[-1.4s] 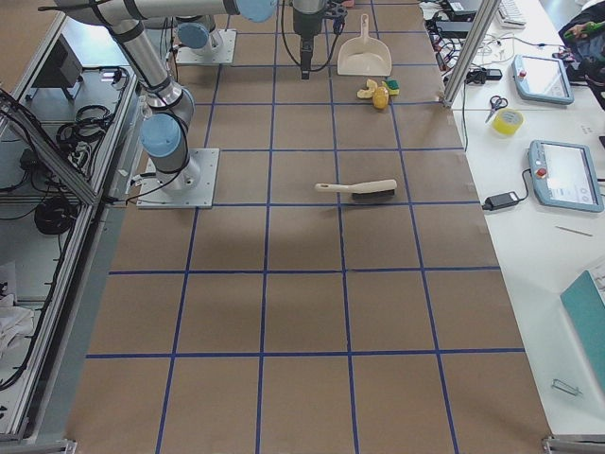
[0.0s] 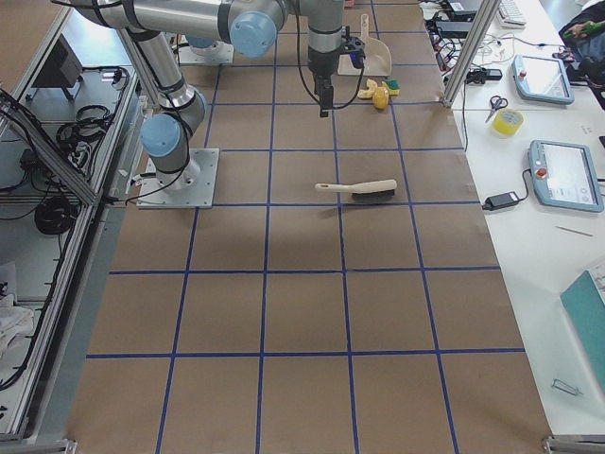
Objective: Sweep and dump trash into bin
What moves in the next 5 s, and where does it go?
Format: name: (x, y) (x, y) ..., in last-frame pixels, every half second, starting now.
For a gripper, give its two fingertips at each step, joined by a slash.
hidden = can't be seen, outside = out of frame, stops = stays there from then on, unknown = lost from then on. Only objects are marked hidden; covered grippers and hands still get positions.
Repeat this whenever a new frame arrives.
beige hand brush with dark bristles: (363, 190) (363, 190) (363, 190) (363, 190) (363, 190) (363, 190) (363, 190) (363, 189) (372, 176) (373, 148) (373, 121)
robot's left gripper: outside (363, 0)/(346, 7) (371, 15)/(353, 18) (373, 22)/(356, 24) (370, 25)/(352, 26) (369, 28)/(352, 29) (365, 31)/(355, 32) stops
robot's right gripper: (318, 94)/(323, 115) (335, 131)/(342, 152) (342, 156)/(349, 178) (342, 171)/(348, 192) (336, 177)/(340, 197) (333, 181)/(336, 198) (330, 182)/(332, 196) (330, 186)/(331, 192) (340, 175)/(341, 181) (344, 141)/(345, 147) (343, 117)/(343, 123)

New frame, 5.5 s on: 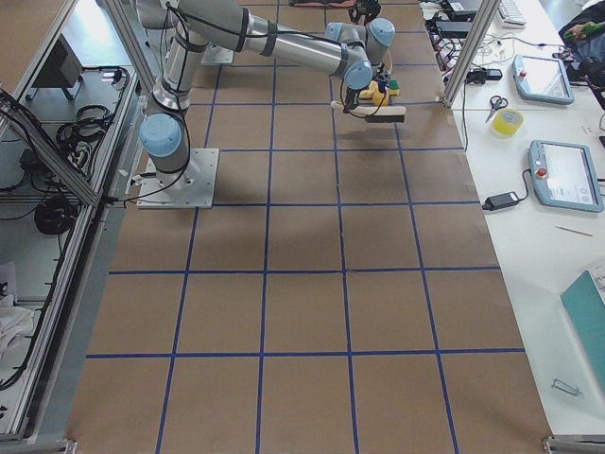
beige hand brush with dark bristles: (374, 113) (372, 108) (370, 103) (367, 93) (362, 78) (357, 66) (358, 61) (364, 57) (377, 65) (390, 75) (404, 85)
orange-yellow toy potato: (380, 97) (380, 95) (380, 92) (383, 87) (388, 80) (391, 75) stops
green and yellow sponge: (390, 87) (390, 87) (390, 87) (394, 86) (400, 84) stops
robot's right gripper: (345, 107)/(345, 112) (345, 102)/(345, 106) (343, 98)/(342, 103) (338, 86)/(337, 90) (335, 71)/(334, 75) (330, 56)/(328, 60) (323, 44)/(322, 49) (333, 47)/(332, 52) (353, 69)/(353, 74) (369, 81)/(370, 85) (376, 87)/(377, 91)

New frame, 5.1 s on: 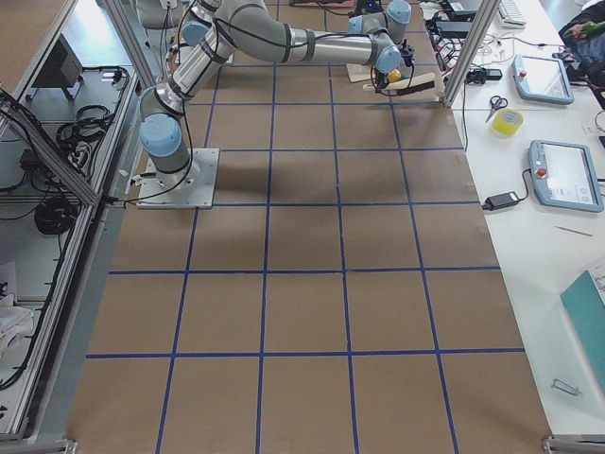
beige hand brush with dark bristles: (406, 86) (409, 88) (413, 89) (414, 88) (405, 84) (390, 78) (376, 72) (366, 68) (356, 64) stops
orange-yellow toy potato: (393, 75) hidden hidden hidden (392, 74) (390, 66) (387, 57) stops
green and yellow sponge: (405, 83) (405, 83) (405, 83) (405, 83) hidden hidden hidden hidden (376, 73) stops
robot's right gripper: (377, 87)/(378, 92) (379, 90)/(380, 95) (385, 93)/(386, 97) (385, 92)/(386, 97) (378, 88)/(379, 92) (364, 79)/(365, 83) (349, 72)/(350, 76) (333, 68)/(333, 72) (323, 62)/(323, 66) stops

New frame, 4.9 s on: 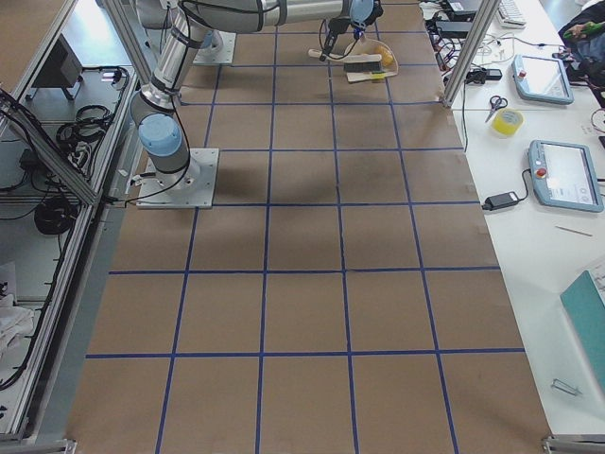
beige hand brush with dark bristles: (354, 61) (362, 73) (371, 85) (378, 101) (382, 132) (382, 155) (375, 167) (368, 179) (364, 188) stops
beige dustpan: (371, 58) (375, 49) (379, 40) (382, 33) hidden hidden hidden hidden hidden hidden hidden
orange-yellow toy potato: (385, 58) (386, 48) (388, 38) (389, 31) hidden hidden hidden hidden hidden hidden hidden
pale yellow bread piece: (374, 54) (377, 44) (379, 35) (381, 27) hidden hidden hidden hidden hidden hidden hidden
green and yellow sponge: (376, 74) (380, 63) (384, 52) (387, 44) hidden hidden hidden hidden hidden hidden hidden
robot's left gripper: (362, 33)/(356, 34) (363, 30)/(357, 31) (363, 27)/(357, 28) (362, 9)/(356, 10) outside outside outside outside outside stops
robot's right gripper: (323, 57)/(322, 60) (330, 68)/(330, 71) (338, 88)/(338, 92) (344, 103)/(345, 107) (352, 138)/(352, 144) (341, 152)/(340, 159) (333, 169)/(333, 176) (330, 179)/(330, 186) (330, 183)/(330, 189) stops

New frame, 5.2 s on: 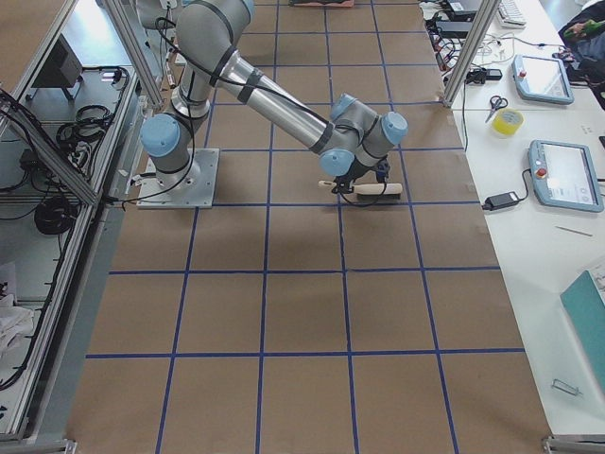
beige dustpan: hidden hidden hidden hidden hidden hidden (374, 4) (374, 23) (372, 39) (367, 47) (363, 55)
robot's left gripper: outside outside outside outside outside outside outside (369, 7)/(362, 7) (367, 21)/(361, 21) (369, 26)/(362, 25) (366, 30)/(359, 29)
robot's right gripper: (333, 186)/(333, 192) (338, 177)/(339, 196) (353, 148)/(355, 169) (358, 104)/(356, 125) (349, 67)/(349, 86) (342, 60)/(344, 79) (336, 63)/(338, 81) stops

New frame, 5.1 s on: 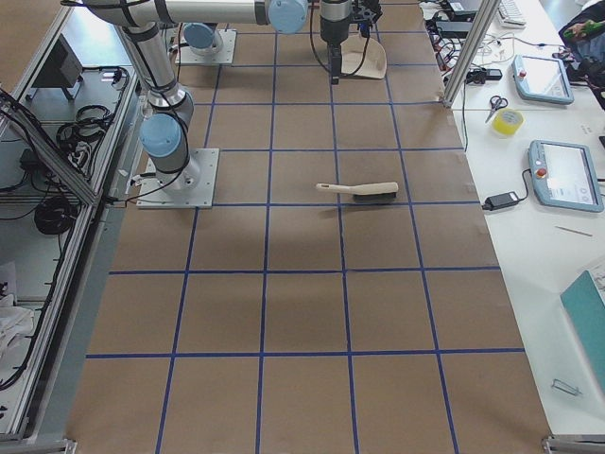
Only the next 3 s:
robot's left gripper: (366, 31)/(359, 30) (369, 29)/(357, 28) (371, 3)/(355, 3) outside outside outside outside

